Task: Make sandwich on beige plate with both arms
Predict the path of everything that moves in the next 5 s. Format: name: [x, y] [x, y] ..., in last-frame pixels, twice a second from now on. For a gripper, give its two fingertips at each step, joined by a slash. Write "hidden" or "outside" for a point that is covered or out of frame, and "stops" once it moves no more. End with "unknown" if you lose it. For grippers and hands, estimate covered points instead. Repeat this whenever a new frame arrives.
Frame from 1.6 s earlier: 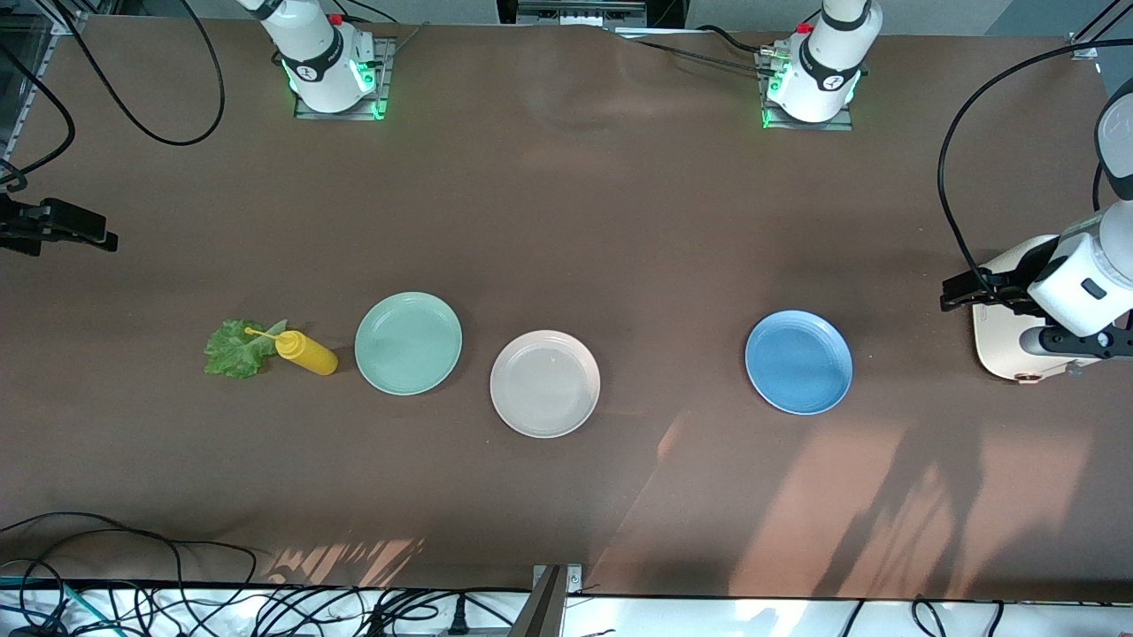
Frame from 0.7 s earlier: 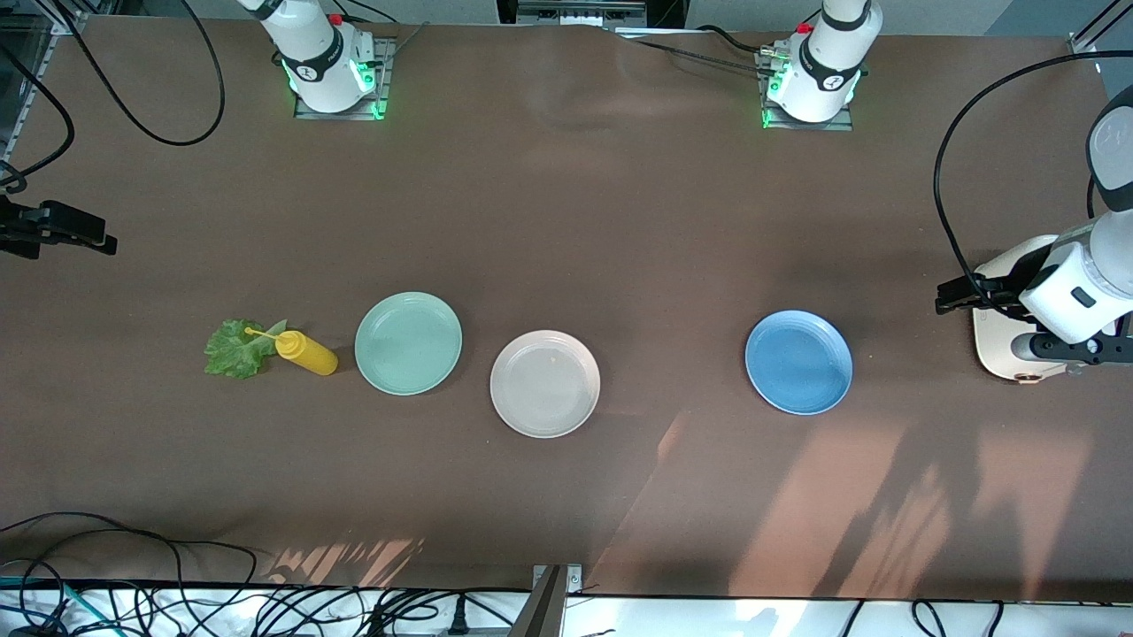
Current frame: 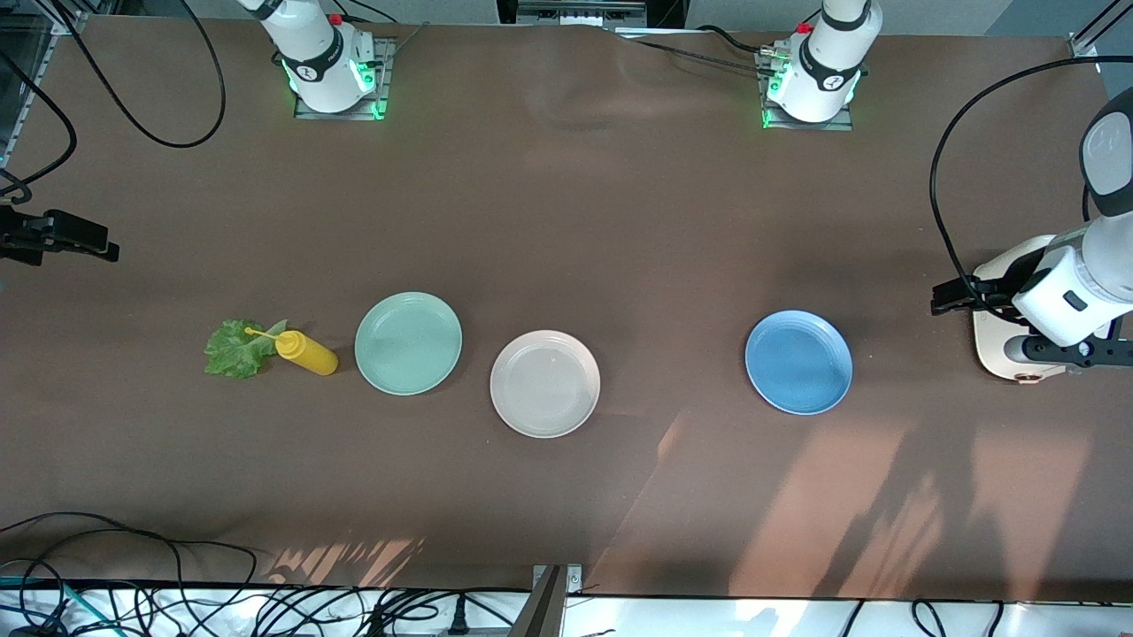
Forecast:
robot's left gripper: [935, 308]/[1000, 312] [930, 310]/[994, 314] [929, 310]/[993, 314] [929, 310]/[994, 314] [929, 311]/[993, 315] [922, 311]/[986, 316] [923, 311]/[987, 316] [923, 311]/[987, 316] [929, 312]/[993, 316] [1005, 308]/[1073, 308] [1105, 276]/outside
robot's right gripper: [42, 258]/[113, 255] [42, 274]/[113, 271] [39, 277]/[110, 275] [45, 254]/[114, 252] [56, 205]/[124, 202] stops

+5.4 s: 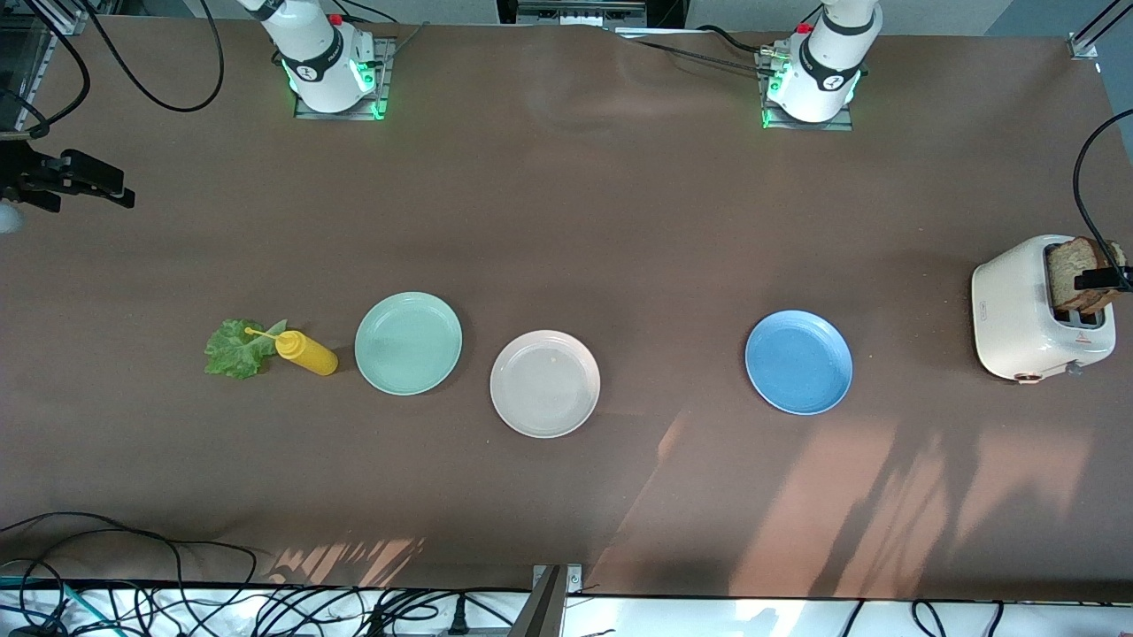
bread slice: [1075, 276] [1075, 276] [1075, 276] [1075, 276] [1075, 276] [1084, 269] [966, 280] [748, 304] [610, 360] [552, 398] [543, 396]
robot's left gripper: [1080, 283]/outside [1065, 283]/[1118, 284] [1055, 277]/[1103, 279] [1070, 269]/[1110, 271] [1081, 270]/[1088, 270] [1107, 257]/[1114, 257] [1008, 265]/[1015, 265] [770, 287]/[775, 286] [617, 345]/[621, 343] [558, 381]/[561, 379] [539, 373]/[542, 371]
robot's right gripper: [60, 205]/[129, 201] [60, 205]/[129, 201] [60, 205]/[129, 201] [60, 205]/[129, 201] [60, 205]/[129, 201] [61, 206]/[130, 202] [62, 207]/[130, 203] [63, 208]/[131, 204] [62, 213]/[129, 211] [54, 215]/[121, 214] [67, 224]/[131, 224]

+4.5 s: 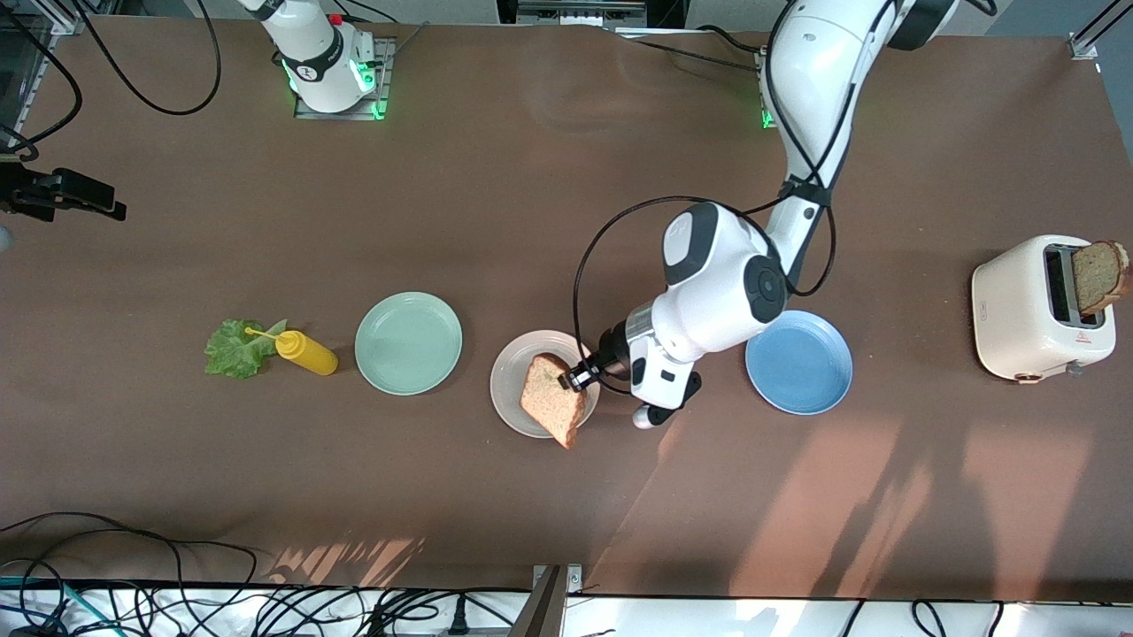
green lettuce leaf: [241, 349] [241, 349] [241, 349] [241, 349] [241, 349] [241, 349] [241, 349] [242, 348] [245, 344] [249, 337] [239, 323]
robot's left gripper: [560, 380]/[564, 378] [542, 373]/[545, 371] [535, 375]/[539, 373] [530, 377]/[550, 365] [553, 360]/[595, 342] [640, 376]/[687, 359] [799, 369]/[856, 357] [902, 355]/[971, 353] [918, 346]/[986, 349] stops
robot's right gripper: [53, 214]/[120, 214] [66, 224]/[130, 223] [76, 230]/[139, 230] [98, 248]/[158, 247] [107, 278]/[166, 277] [122, 310]/[179, 309] [157, 354]/[207, 353] [190, 372]/[235, 370] [215, 365]/[258, 364] [228, 363]/[244, 361] [223, 348]/[228, 347]

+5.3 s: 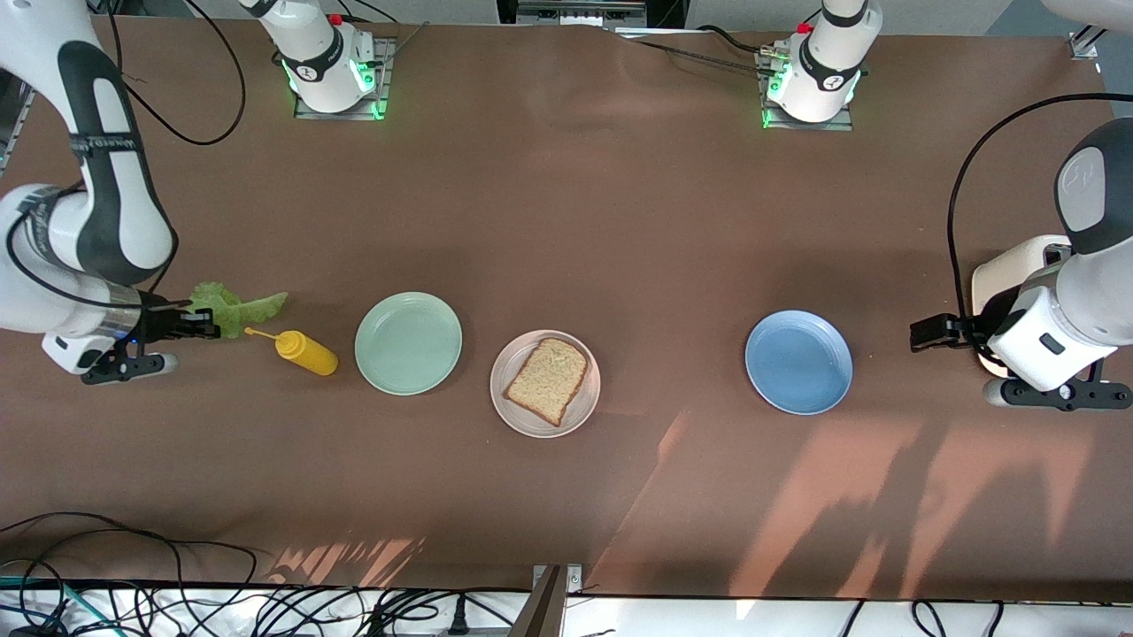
green lettuce leaf: [228, 310] [210, 281] [208, 275] [310, 282] [410, 307] [490, 344] [526, 358] [542, 358] [547, 367] [542, 377] [537, 387]
robot's left gripper: [915, 344]/[982, 347] [915, 344]/[982, 346] [935, 339]/[1004, 341] [956, 335]/[1025, 335] [951, 335]/[1019, 335] stops
robot's right gripper: [210, 332]/[213, 332] [194, 306]/[197, 306] [186, 301]/[190, 300] [277, 307]/[281, 307] [376, 328]/[380, 329] [464, 371]/[468, 372] [497, 382]/[500, 383] [520, 372]/[524, 374] [516, 390]/[519, 392] [512, 393]/[521, 398] [497, 385]/[533, 406]

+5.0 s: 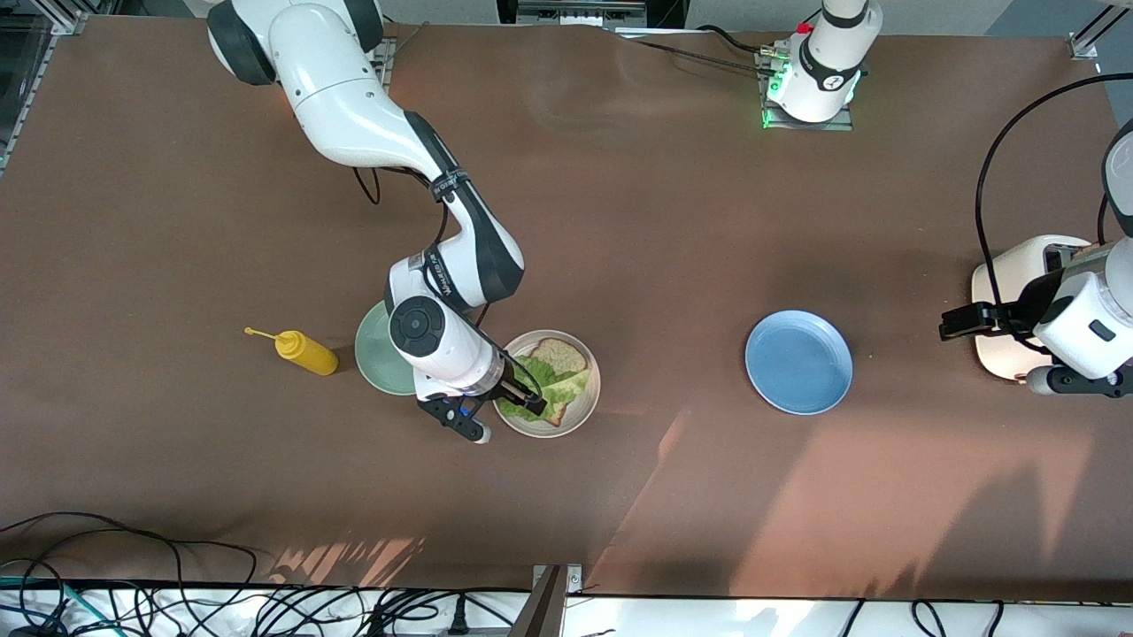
robot's left gripper: [944, 332]/[1011, 332] [943, 332]/[1010, 332] [947, 332]/[1014, 332] [1036, 324]/[1105, 326] [1125, 298]/outside outside [1109, 283]/outside [1096, 272]/outside [1097, 273]/[1131, 275] [1094, 277]/[1119, 279] [1100, 279]/[1108, 279]
robot's right gripper: [496, 384]/[534, 407] [478, 377]/[520, 402] [384, 348]/[431, 363] [283, 315]/[330, 300] [225, 330]/[258, 290] [228, 349]/[243, 301] [248, 363]/[254, 315] [283, 369]/[286, 323] [302, 374]/[307, 328] [326, 379]/[330, 333] [324, 382]/[329, 337]

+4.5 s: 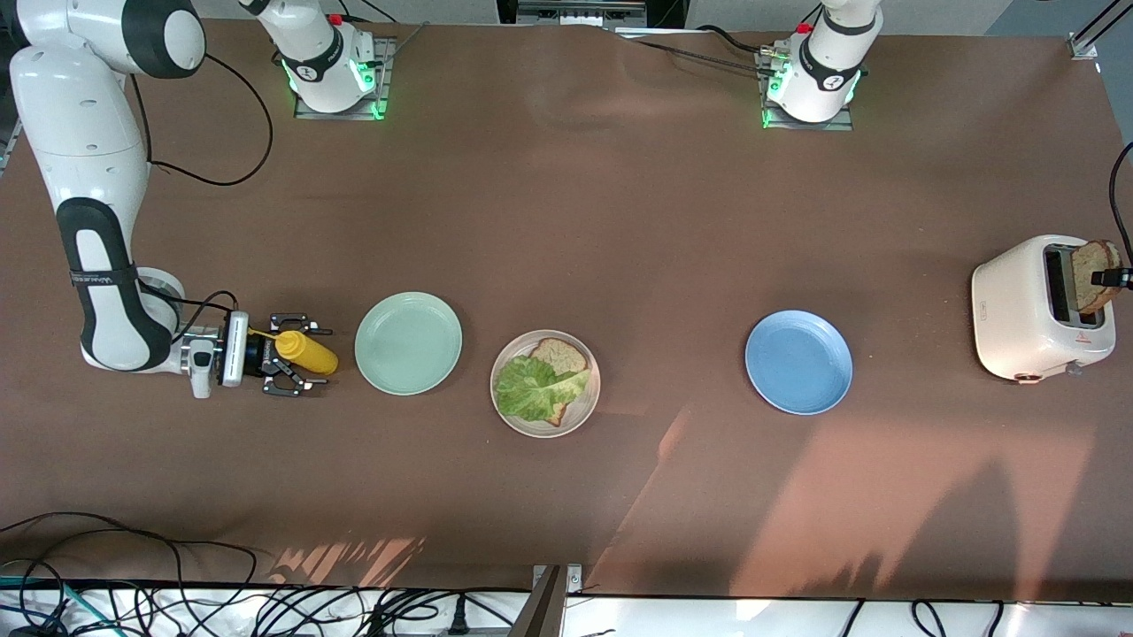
yellow mustard bottle: [303, 350] [301, 358] [300, 366] [313, 371] [356, 368] [411, 359] [440, 349] [443, 353] [445, 356] [446, 357] [419, 369]
robot's right gripper: [326, 379]/[331, 334] [324, 383]/[329, 337] [330, 376]/[332, 357] [322, 381]/[323, 363] [339, 366]/[342, 354] [375, 356]/[379, 344] [409, 350]/[414, 339] [426, 358]/[430, 347] [425, 360]/[430, 349] [429, 361]/[433, 350] [389, 367]/[395, 356]

